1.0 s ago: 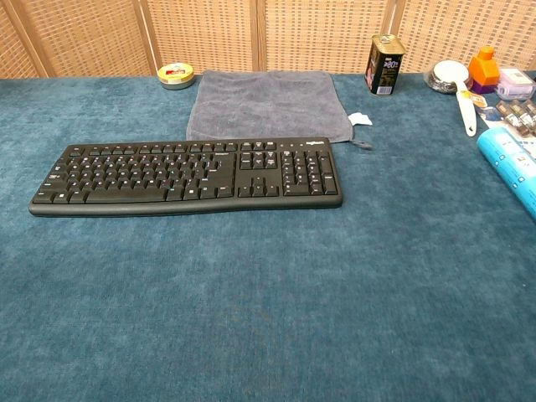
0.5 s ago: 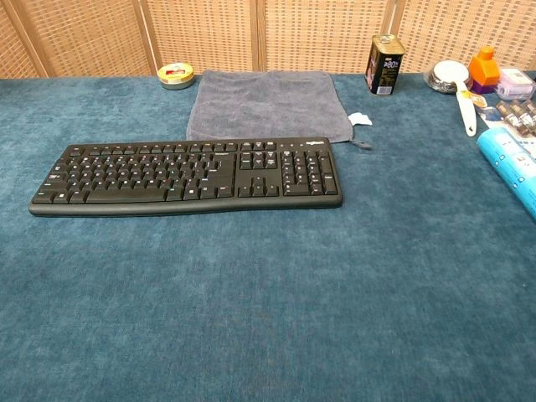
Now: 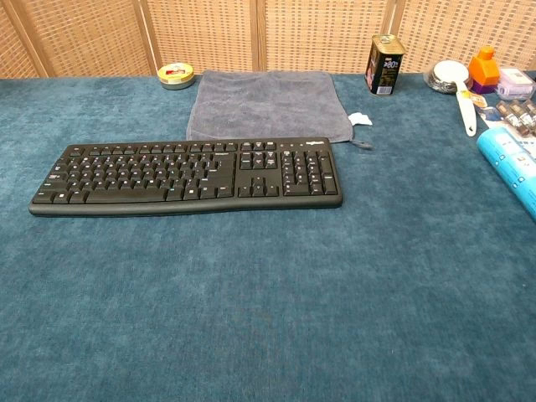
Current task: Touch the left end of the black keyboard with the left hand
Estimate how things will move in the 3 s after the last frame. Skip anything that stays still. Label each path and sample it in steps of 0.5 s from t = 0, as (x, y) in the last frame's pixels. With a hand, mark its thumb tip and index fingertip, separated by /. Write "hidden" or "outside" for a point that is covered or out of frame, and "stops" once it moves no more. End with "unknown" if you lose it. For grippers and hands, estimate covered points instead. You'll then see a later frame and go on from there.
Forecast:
left robot hand: outside (42, 123)/(50, 124) (123, 157)/(112, 151) (140, 169)/(123, 163) (124, 149)/(111, 144) (94, 116)/(87, 112) outside

